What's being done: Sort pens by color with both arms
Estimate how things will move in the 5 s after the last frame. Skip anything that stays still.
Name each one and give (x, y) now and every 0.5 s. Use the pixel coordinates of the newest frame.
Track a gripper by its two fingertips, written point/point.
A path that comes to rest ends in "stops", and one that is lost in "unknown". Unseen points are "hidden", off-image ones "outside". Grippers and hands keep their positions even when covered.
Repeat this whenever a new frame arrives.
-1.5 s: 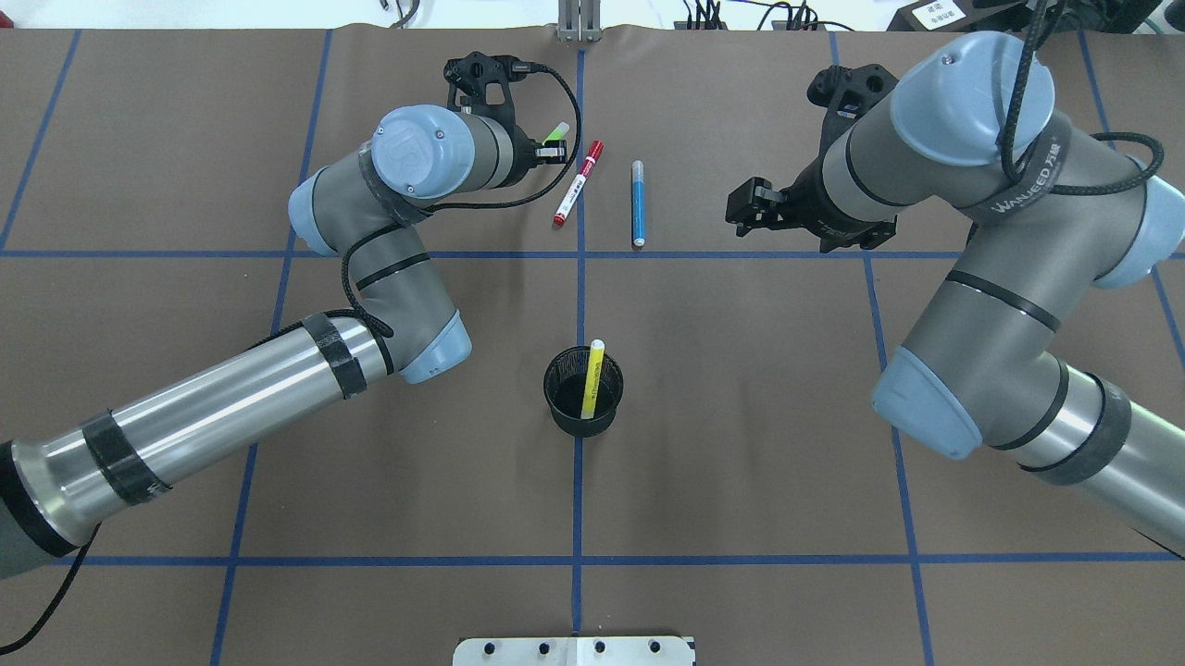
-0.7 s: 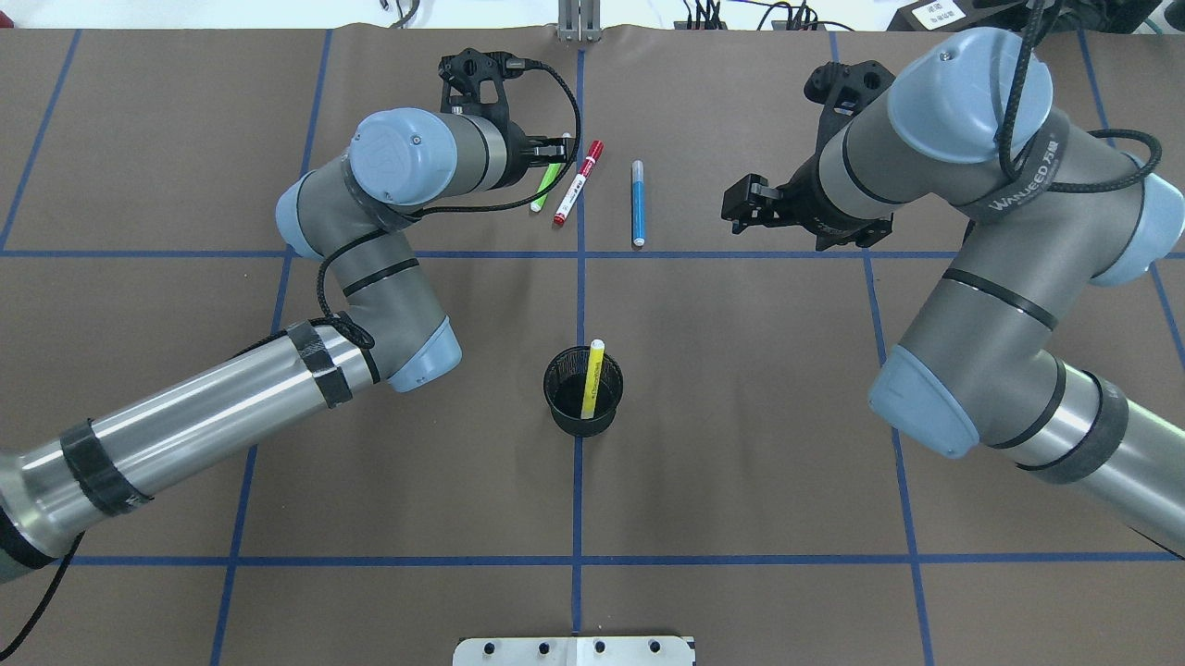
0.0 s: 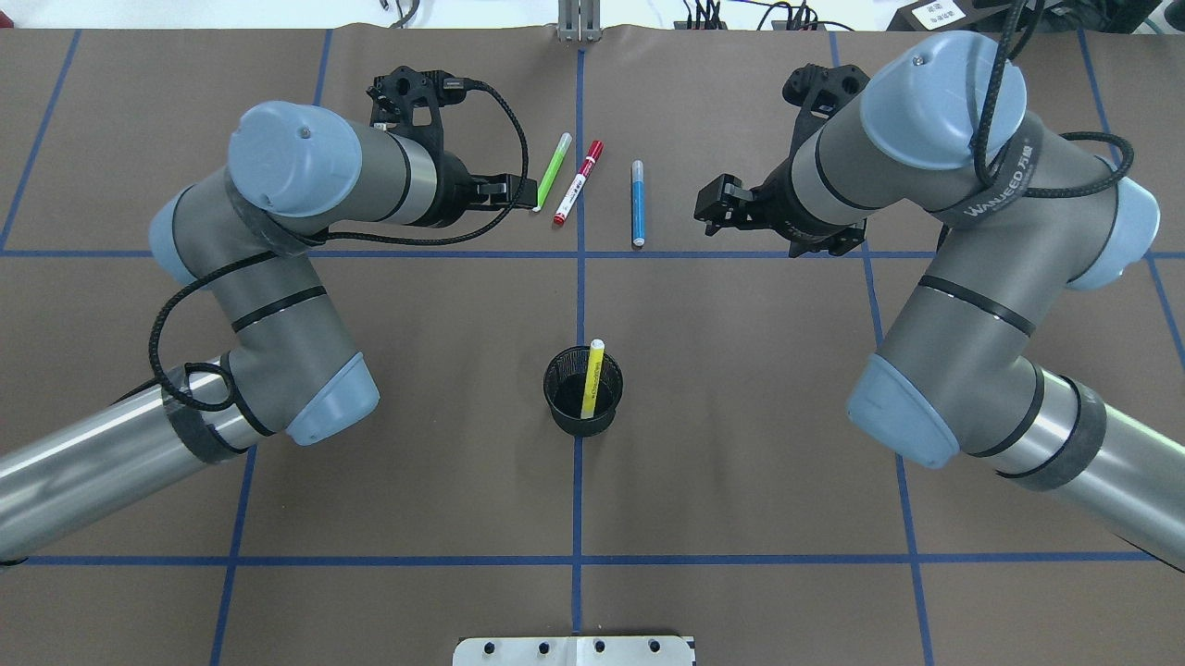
robot's left gripper: (459, 203)/(526, 201) (418, 246)/(497, 245) (399, 264)/(479, 264) (382, 286)/(461, 286) stops
robot's right gripper: (712, 228)/(788, 248) (678, 239)/(754, 261) (613, 250)/(687, 275) (586, 275)/(653, 295) (574, 311)/(626, 324) (578, 334)/(619, 342) (585, 338)/(618, 343) (591, 340)/(612, 343) stops

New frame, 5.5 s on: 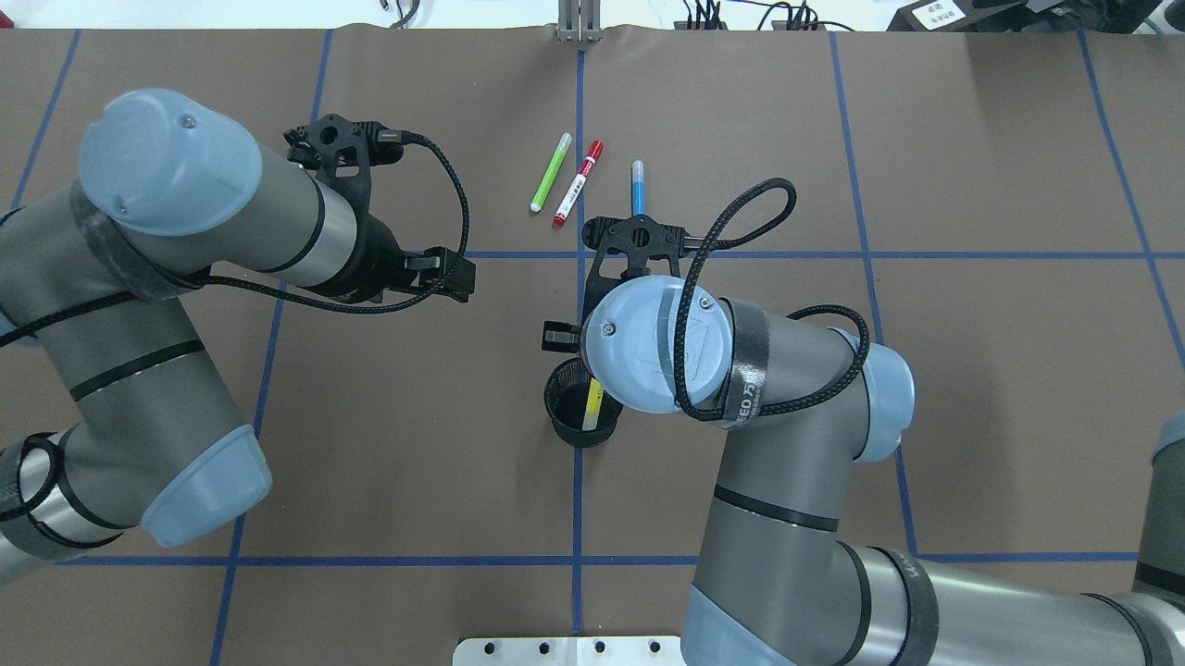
yellow marker: (596, 388) (614, 331) (624, 274) (615, 217) (601, 167) (590, 126) (560, 110) (554, 117) hidden hidden hidden
robot's left gripper: (383, 292)/(462, 292) (383, 291)/(462, 291) (383, 291)/(462, 291) (376, 293)/(455, 293) (361, 299)/(440, 299) (361, 300)/(440, 300) (359, 300)/(439, 300) (295, 286)/(374, 295) (218, 261)/(296, 275) stops
robot's right gripper: (597, 341)/(613, 342) (613, 288)/(629, 291) (642, 217)/(659, 221) (623, 164)/(638, 170) (623, 122)/(636, 128) (606, 81)/(619, 87) (570, 64)/(583, 71) (555, 71)/(568, 76) (523, 81)/(536, 86) (500, 122)/(512, 126) (502, 127)/(514, 131)

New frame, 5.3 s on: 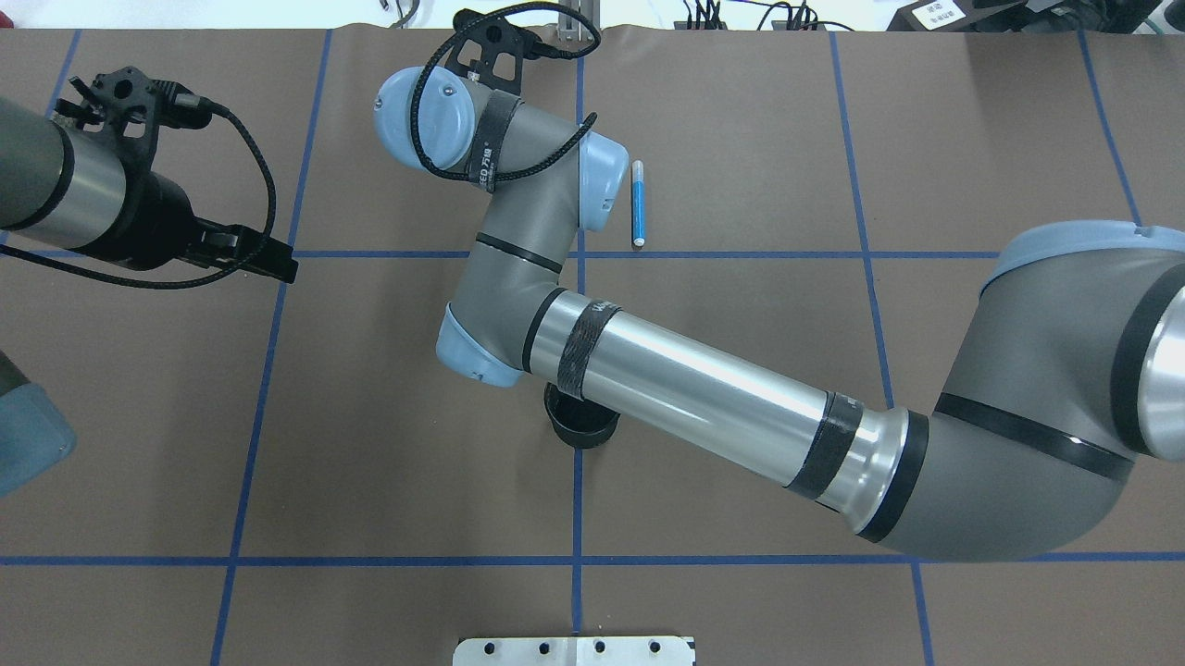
robot's left gripper: (212, 258)/(290, 272) (211, 258)/(289, 272) (213, 258)/(291, 272) (192, 247)/(272, 258) (70, 190)/(157, 214) outside outside outside outside outside outside
robot's right gripper: (502, 123)/(516, 127) (495, 114)/(525, 124) (479, 100)/(531, 118) (536, 98)/(607, 110) (687, 111)/(761, 105) (876, 124)/(948, 103) (1087, 168)/(1154, 141) outside outside stops

